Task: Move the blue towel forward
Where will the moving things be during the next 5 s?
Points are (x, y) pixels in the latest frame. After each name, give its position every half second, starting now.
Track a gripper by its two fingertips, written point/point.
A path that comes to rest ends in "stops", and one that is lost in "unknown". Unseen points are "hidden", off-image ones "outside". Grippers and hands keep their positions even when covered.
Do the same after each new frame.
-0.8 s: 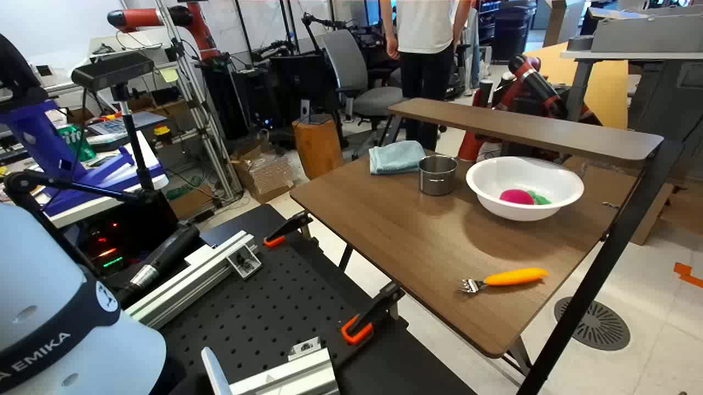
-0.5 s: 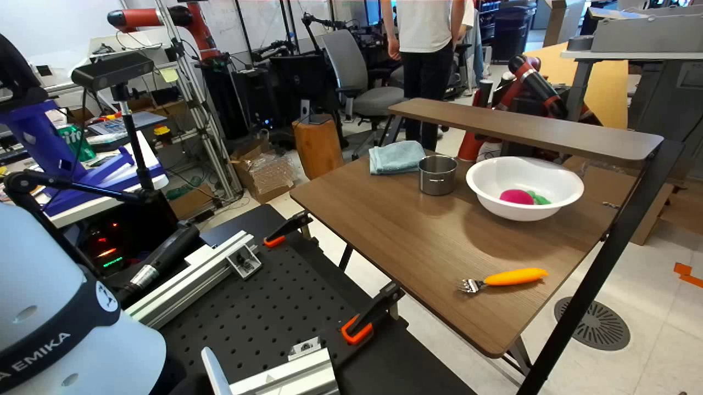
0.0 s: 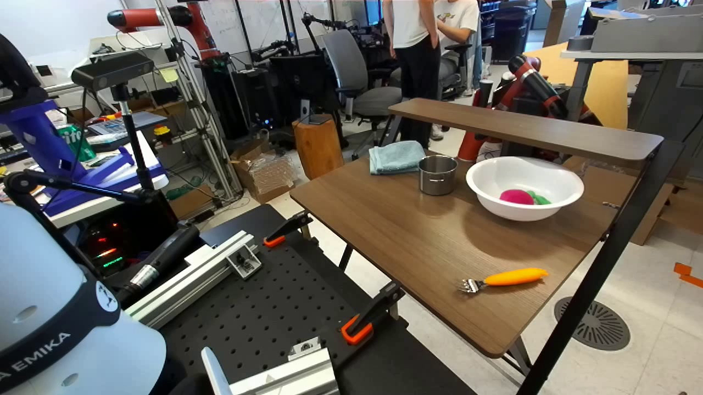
gripper: outside outside outside (376, 36)/(346, 25) (365, 81)/(340, 69) (366, 77)/(342, 66) (366, 84)/(342, 72) (379, 111)/(356, 99) (394, 126)/(373, 114) (404, 134)/(385, 121) (401, 151)/(384, 138)

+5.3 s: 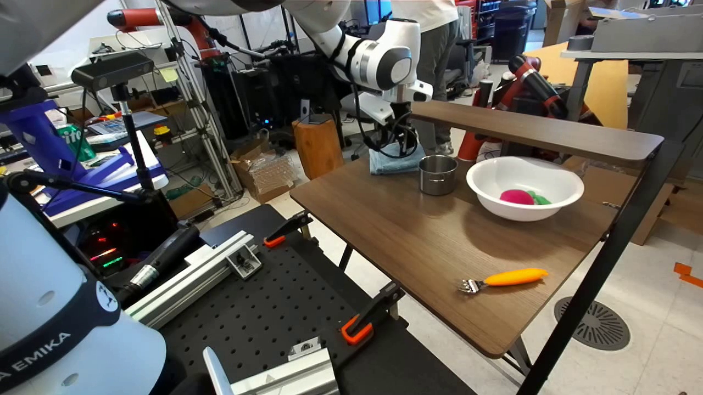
light blue towel: (397, 158) (394, 159) (388, 160) (379, 162) (370, 163) (365, 166) (360, 175) (355, 186) (348, 196) stops
gripper: (402, 156)/(385, 144) (402, 167)/(385, 155) (393, 168)/(376, 159) (384, 177)/(366, 170) (375, 176)/(356, 170) (371, 177)/(351, 172) (372, 184)/(350, 180) (364, 195)/(340, 193) (358, 205)/(333, 203) (361, 187)/(335, 185) (351, 144)/(325, 144)

